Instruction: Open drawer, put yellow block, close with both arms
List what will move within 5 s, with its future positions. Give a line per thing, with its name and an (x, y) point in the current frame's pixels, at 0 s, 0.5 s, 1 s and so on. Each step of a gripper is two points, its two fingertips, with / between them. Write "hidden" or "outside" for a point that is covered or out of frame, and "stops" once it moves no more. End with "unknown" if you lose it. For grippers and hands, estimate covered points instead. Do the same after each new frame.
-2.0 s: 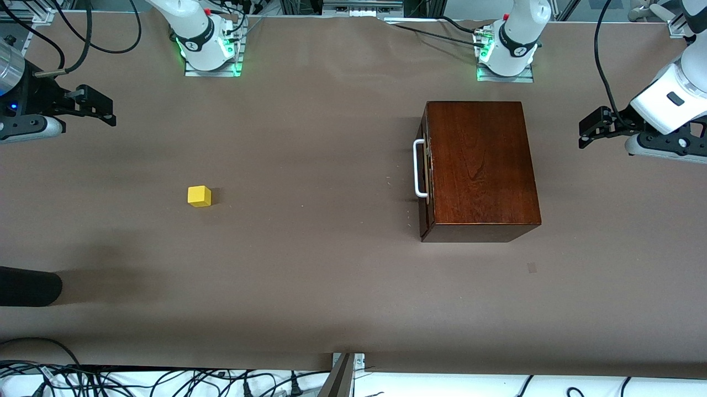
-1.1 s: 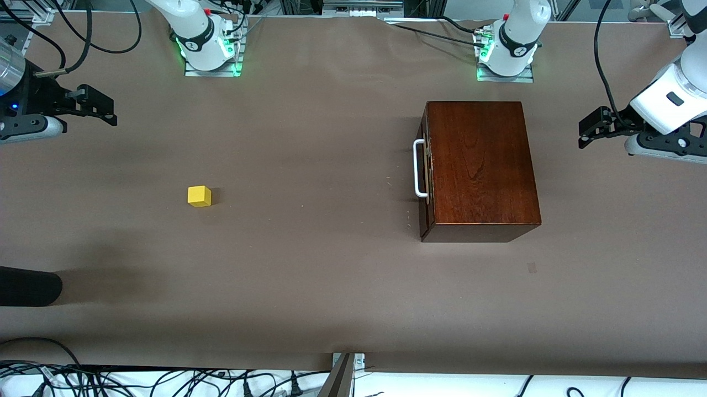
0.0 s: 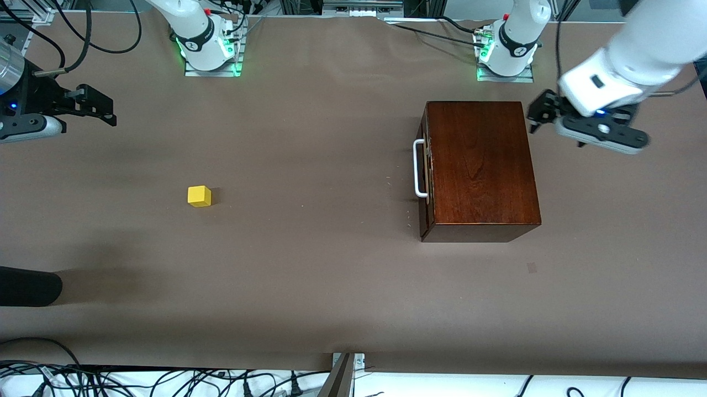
wooden drawer with white handle: (473, 169) (473, 169) (473, 169) (473, 169) (473, 169) (473, 169) (472, 169) (470, 169) (468, 169) (455, 169) (444, 169)
robot's left gripper: (533, 129)/(577, 141) (480, 125)/(524, 136) (400, 132)/(440, 134) (392, 161)/(427, 163) (396, 172)/(428, 172) (395, 175)/(427, 174) (392, 178)/(424, 177) (388, 177)/(418, 176) (382, 178)/(412, 176) (358, 178)/(389, 178) (353, 176)/(383, 177)

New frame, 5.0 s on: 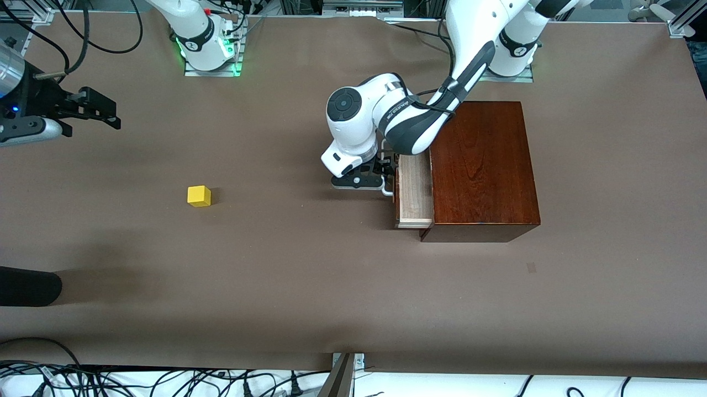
yellow block: (199, 196) (199, 196) (199, 196) (199, 196) (199, 196) (199, 196) (210, 191) (233, 180) (255, 169) (302, 153) (382, 131)
robot's left gripper: (353, 176)/(383, 177) (353, 176)/(383, 177) (353, 176)/(383, 178) (349, 175)/(378, 177) (349, 166)/(378, 168) (354, 158)/(385, 158) (410, 143)/(453, 144) (519, 160)/(565, 167) (571, 163)/(617, 166) (598, 152)/(644, 150) (592, 137)/(637, 136)
robot's right gripper: (73, 132)/(118, 126) (110, 174)/(149, 169) (146, 200)/(179, 197) (179, 203)/(208, 200) (182, 200)/(211, 198) (186, 198)/(212, 196) (193, 199)/(209, 198) (189, 202)/(206, 199) (201, 188)/(221, 180) (299, 153)/(316, 139) (376, 139)/(383, 122)

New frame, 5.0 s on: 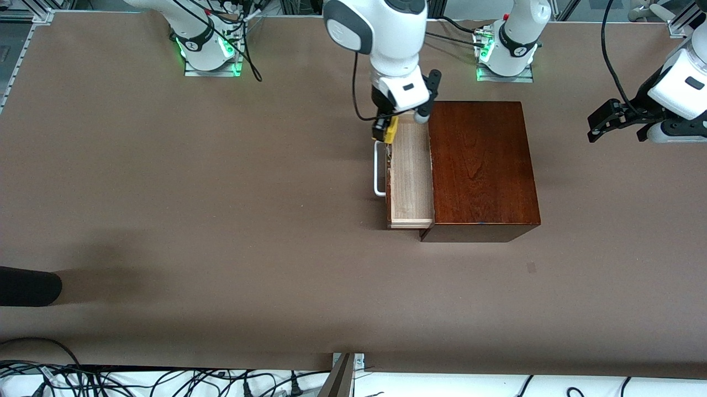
yellow block: (388, 129) (399, 131) (410, 132) (405, 140) (401, 148) stops
robot's left gripper: (591, 137)/(637, 136) (591, 137)/(637, 136) (590, 137)/(636, 137) (589, 138)/(635, 137) (583, 137)/(629, 138) (578, 136)/(625, 137) (576, 135)/(622, 136) (540, 123)/(586, 131) (462, 122)/(491, 150) (385, 133)/(391, 168) (354, 141)/(352, 171)
robot's right gripper: (381, 139)/(387, 123) (398, 140)/(399, 124) (410, 140)/(410, 125) (408, 147)/(408, 132) (401, 158)/(400, 143) (401, 165)/(400, 146) (400, 165)/(401, 138) (303, 193)/(326, 160) (155, 201)/(200, 172) (88, 151)/(133, 138) (85, 145)/(130, 138)

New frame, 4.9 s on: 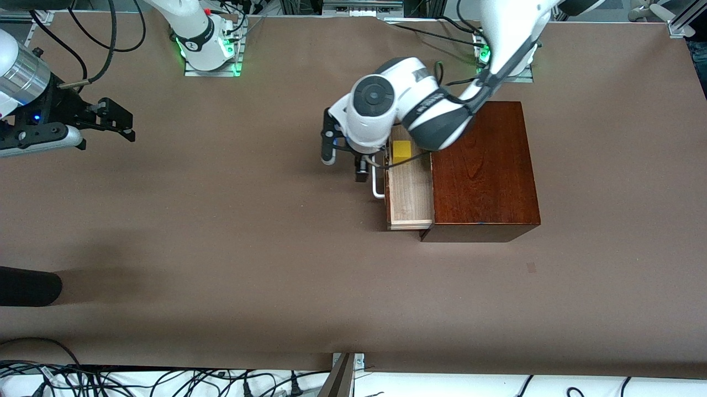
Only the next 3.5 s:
wooden drawer with white handle: (435, 169) (436, 169) (466, 169) (472, 169) stops
robot's left gripper: (362, 142)/(361, 174) (369, 153)/(367, 183) (401, 157)/(401, 187) (411, 158)/(412, 189) (396, 133)/(418, 161) (498, 164)/(544, 179) (597, 177)/(643, 179) (584, 148)/(628, 148)

